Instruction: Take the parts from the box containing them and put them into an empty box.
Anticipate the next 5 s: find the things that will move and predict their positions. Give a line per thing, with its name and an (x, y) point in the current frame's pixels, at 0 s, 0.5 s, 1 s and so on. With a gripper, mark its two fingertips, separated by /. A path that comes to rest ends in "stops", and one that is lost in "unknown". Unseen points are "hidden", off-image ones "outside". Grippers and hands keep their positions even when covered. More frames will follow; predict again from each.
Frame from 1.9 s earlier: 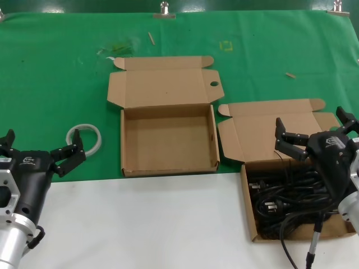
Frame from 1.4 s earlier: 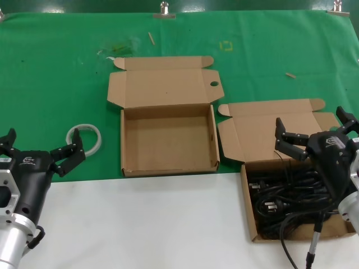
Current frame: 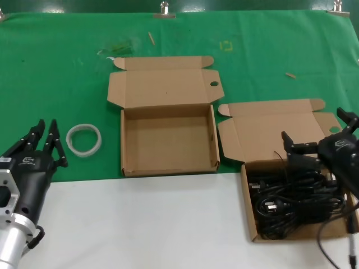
robot's right gripper: (285, 134)/(338, 110) (296, 141)/(334, 94) (329, 201)/(329, 142) (354, 223)/(330, 168) (348, 223)/(323, 172) (339, 212)/(320, 171) (333, 205)/(321, 178) (330, 193)/(325, 183) (326, 187)/(325, 183) (329, 189)/(326, 182) (336, 200)/(326, 178)

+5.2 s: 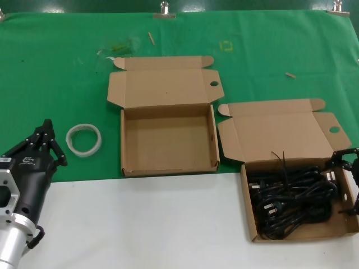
bundled black power cord: (297, 199) (297, 199) (297, 199) (296, 198) (292, 193) (286, 173) (269, 145) (220, 125) (178, 126) (172, 137) (175, 134)
robot's right gripper: (340, 206)/(325, 175) (334, 208)/(316, 169) (322, 204)/(309, 175) (317, 200)/(310, 184) (314, 194)/(311, 188) (306, 167)/(304, 162) (290, 142)/(289, 137) (239, 121)/(238, 116) (193, 124)/(192, 119) (188, 135)/(187, 130) (190, 129)/(189, 124)

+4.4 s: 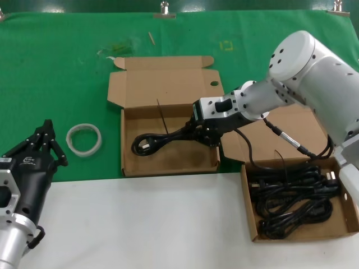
robot's left gripper: (47, 122)/(51, 122) (47, 122)/(51, 122) (47, 122)/(51, 122) (47, 122)/(51, 122) (47, 122)/(51, 122) (47, 122)/(51, 122) (46, 122)/(51, 122) (38, 123)/(58, 123) (28, 125)/(67, 125) (17, 129)/(75, 129) (14, 130)/(77, 131)
robot's right gripper: (186, 136)/(185, 131) (191, 128)/(190, 124) (187, 133)/(186, 129) (188, 134)/(186, 127) (184, 141)/(181, 120) (183, 153)/(181, 113) (177, 154)/(181, 106) (172, 146)/(191, 98) (185, 135)/(218, 95) (215, 126)/(260, 98) (259, 122)/(314, 107)

